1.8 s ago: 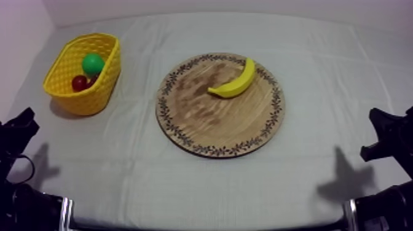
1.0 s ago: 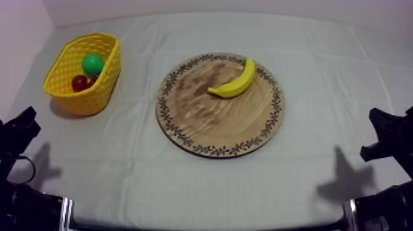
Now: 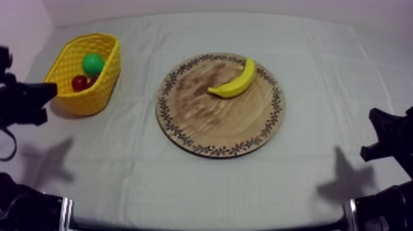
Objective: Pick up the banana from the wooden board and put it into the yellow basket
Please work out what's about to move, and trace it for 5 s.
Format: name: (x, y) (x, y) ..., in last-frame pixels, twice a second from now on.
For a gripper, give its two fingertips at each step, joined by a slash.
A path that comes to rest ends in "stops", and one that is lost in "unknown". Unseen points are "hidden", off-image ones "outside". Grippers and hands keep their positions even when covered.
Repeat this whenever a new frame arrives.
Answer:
yellow banana: (236, 83) (236, 83) (236, 83) (236, 83) (236, 83) (236, 83) (236, 83) (236, 83) (233, 82) (229, 72) (224, 49)
robot's left gripper: (58, 91)/(58, 91) (93, 47)/(93, 47) (193, 38)/(193, 38) (230, 49)/(230, 49) (214, 40)/(245, 61) (217, 45)/(252, 73) (227, 65)/(256, 90) (224, 68)/(251, 90) (230, 76)/(243, 86) (229, 70)/(240, 77) (233, 35)/(246, 43)

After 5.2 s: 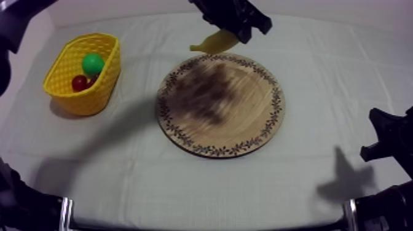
yellow banana: (221, 38) (148, 33) (79, 41) (52, 46) (65, 63) (74, 70) (82, 77) stops
robot's left gripper: (223, 30)/(237, 37) (151, 29)/(164, 32) (84, 39)/(96, 38) (56, 43)/(67, 40) (69, 62)/(81, 60) (75, 69)/(94, 66) (63, 64)/(97, 62) (56, 53)/(81, 51) (42, 64)/(56, 63) (52, 107)/(55, 108) (48, 119)/(48, 119)

